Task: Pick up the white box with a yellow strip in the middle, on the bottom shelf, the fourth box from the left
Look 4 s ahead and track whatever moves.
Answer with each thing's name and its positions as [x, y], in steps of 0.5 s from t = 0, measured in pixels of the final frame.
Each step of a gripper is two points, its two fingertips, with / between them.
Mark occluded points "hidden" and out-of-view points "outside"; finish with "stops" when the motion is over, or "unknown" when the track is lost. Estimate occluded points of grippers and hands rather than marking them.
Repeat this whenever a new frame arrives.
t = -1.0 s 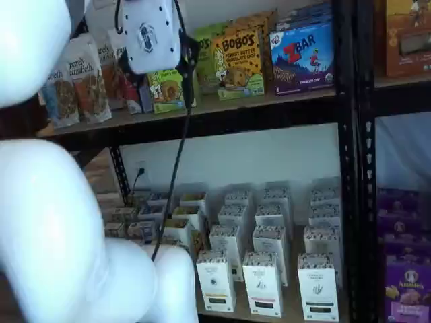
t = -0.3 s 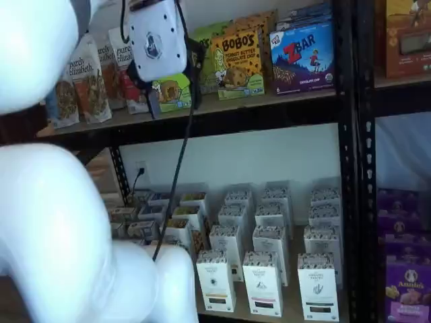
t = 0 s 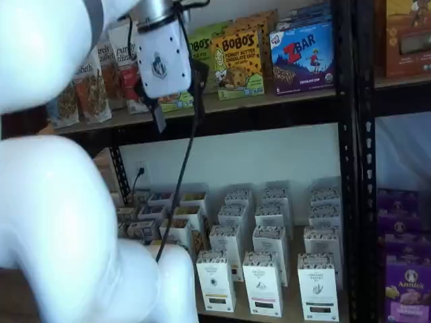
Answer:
gripper: [164, 124]/[200, 117] [172, 148]/[206, 143] [177, 172]/[209, 170] [177, 194]/[207, 194] [178, 211]/[207, 213] [179, 224]/[206, 225] [182, 233]/[208, 234] [185, 243]/[210, 243] [191, 251]/[215, 251]

